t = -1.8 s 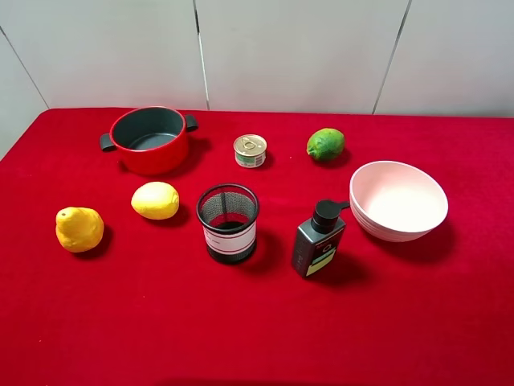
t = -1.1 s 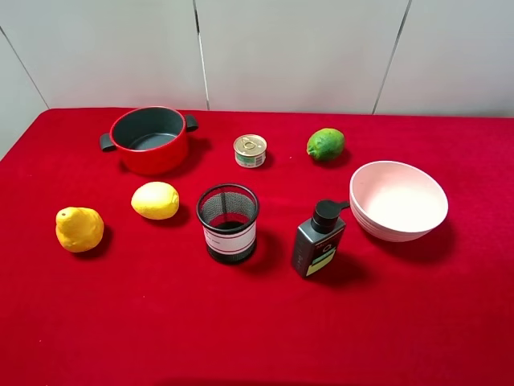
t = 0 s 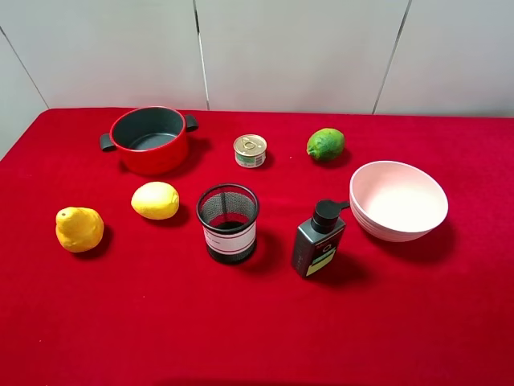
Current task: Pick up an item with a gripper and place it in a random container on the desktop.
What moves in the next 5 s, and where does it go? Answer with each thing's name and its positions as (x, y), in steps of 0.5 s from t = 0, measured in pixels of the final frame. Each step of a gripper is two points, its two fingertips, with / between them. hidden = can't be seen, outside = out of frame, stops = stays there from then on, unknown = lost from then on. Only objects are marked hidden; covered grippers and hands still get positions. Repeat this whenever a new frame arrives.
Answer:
black robot gripper: outside outside (464, 107)/(463, 96) (404, 97)/(403, 88) (373, 107)/(374, 98) (347, 121)/(349, 110) (333, 142)/(335, 126) (331, 152)/(332, 133) (331, 158)/(332, 137) (329, 165)/(330, 142) (327, 160)/(329, 142)

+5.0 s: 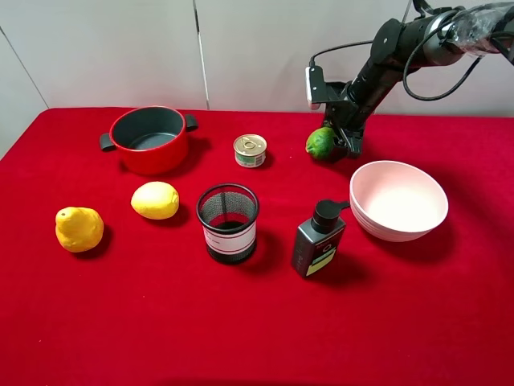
green lime: (324, 143) (321, 143) (325, 130) (334, 109) (365, 102) (385, 96) (399, 118) (407, 152) (411, 179) (411, 183) (405, 193)
black robot gripper: (327, 160)/(328, 142) (323, 160)/(325, 141) (328, 149)/(331, 129) (336, 130)/(339, 112) (359, 120)/(372, 102) (369, 110)/(399, 92) (377, 130)/(418, 116) (383, 163)/(429, 150) (386, 190)/(433, 179) (385, 193)/(434, 184) (381, 191)/(436, 184)

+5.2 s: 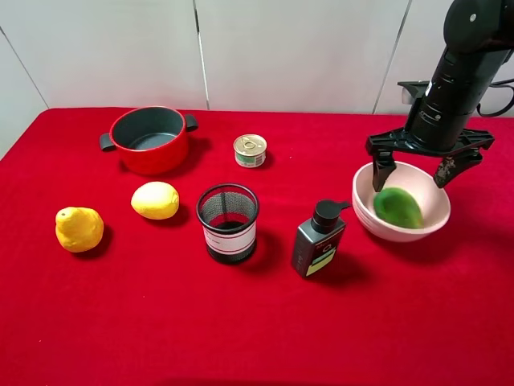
green lime: (398, 209) (387, 207) stops
black robot gripper: (377, 191)/(439, 187) (376, 187)/(439, 184) (392, 150)/(459, 146) (425, 140)/(501, 136) (455, 145)/(512, 143) (512, 152)/(512, 153) outside outside outside outside outside

